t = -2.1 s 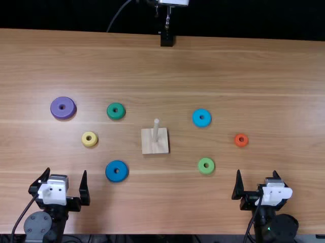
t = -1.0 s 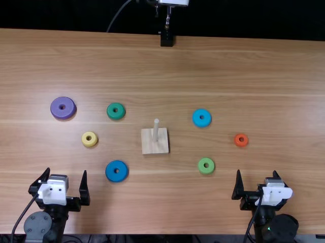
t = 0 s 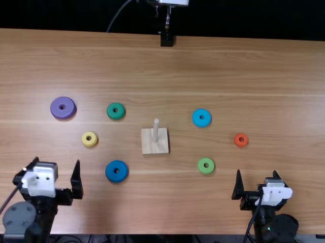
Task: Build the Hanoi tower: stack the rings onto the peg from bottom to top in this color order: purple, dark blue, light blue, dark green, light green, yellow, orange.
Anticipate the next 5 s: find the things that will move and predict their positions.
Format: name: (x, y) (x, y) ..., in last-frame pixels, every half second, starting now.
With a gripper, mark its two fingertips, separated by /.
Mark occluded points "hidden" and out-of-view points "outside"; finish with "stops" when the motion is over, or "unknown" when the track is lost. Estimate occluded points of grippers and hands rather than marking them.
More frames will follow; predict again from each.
purple ring: (63, 108) (63, 108) (63, 108) (63, 108) (63, 108) (63, 108) (63, 108) (62, 108) (60, 107) (58, 106) (75, 108)
robot's left gripper: (41, 158)/(79, 161) (23, 126)/(63, 125) (37, 108)/(70, 105) (47, 113)/(77, 111) (51, 104)/(80, 102) (48, 105)/(77, 102) (48, 107)/(76, 105) (48, 108)/(77, 106) (50, 108)/(74, 107) (48, 108)/(73, 111) (55, 100)/(83, 108)

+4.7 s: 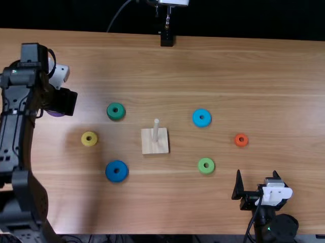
purple ring: (57, 105) (92, 110) (125, 114) (149, 117) (154, 117) hidden hidden hidden hidden (154, 139) (154, 139)
robot's left gripper: (45, 102)/(72, 106) (75, 103)/(103, 114) (110, 112)/(137, 125) (137, 114)/(163, 128) (142, 113)/(167, 126) (144, 113)/(169, 126) (144, 113)/(169, 126) (145, 114)/(169, 127) (141, 122)/(168, 136) (144, 115)/(173, 130) (117, 78)/(153, 92)

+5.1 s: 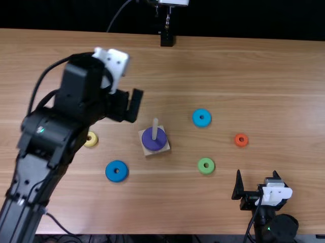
dark blue ring: (117, 171) (117, 171) (117, 171) (117, 171) hidden hidden hidden hidden hidden hidden (130, 127)
robot's left gripper: (106, 81)/(143, 94) (84, 144)/(116, 151) (91, 171)/(121, 181) (102, 166)/(129, 176) (103, 167)/(130, 178) (104, 167)/(131, 177) (104, 168)/(131, 179) (111, 162)/(131, 170) (106, 167)/(127, 175) (112, 132)/(136, 141) (120, 111)/(144, 120)

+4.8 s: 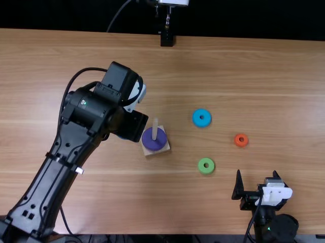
dark blue ring: (125, 128) (137, 125) (149, 123) (153, 123) (156, 124) (155, 129) (155, 134) (155, 137) stops
robot's left gripper: (116, 118)/(141, 128) (127, 111)/(151, 120) (142, 114)/(165, 125) (147, 113)/(169, 124) (148, 113)/(170, 124) (145, 114)/(171, 127) (144, 111)/(173, 125) (86, 71)/(125, 81) (52, 139)/(88, 143) (56, 165)/(90, 168) (52, 169)/(85, 171)

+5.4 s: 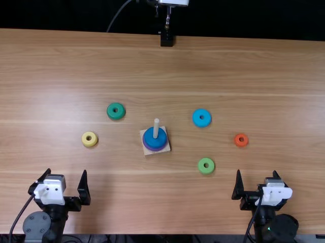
robot's right gripper: (239, 170)/(273, 170) (239, 170)/(273, 170) (239, 170)/(273, 170) (247, 161)/(284, 160) (223, 128)/(259, 119) (196, 111)/(226, 110) (191, 116)/(219, 116) (190, 115)/(217, 115) (189, 115)/(216, 115) (194, 115)/(212, 114) (187, 115)/(207, 112)

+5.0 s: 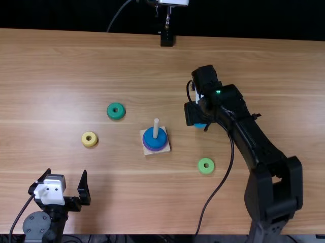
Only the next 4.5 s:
light blue ring: (200, 118) (199, 105) hidden hidden hidden hidden hidden hidden hidden hidden
robot's right gripper: (187, 115)/(207, 112) (172, 102)/(194, 95) (151, 116)/(172, 106) (150, 117)/(171, 106) (146, 118)/(168, 108) (145, 124)/(166, 113) (145, 125)/(166, 114) (142, 121)/(163, 111) (140, 117)/(160, 107) (142, 122)/(162, 111)

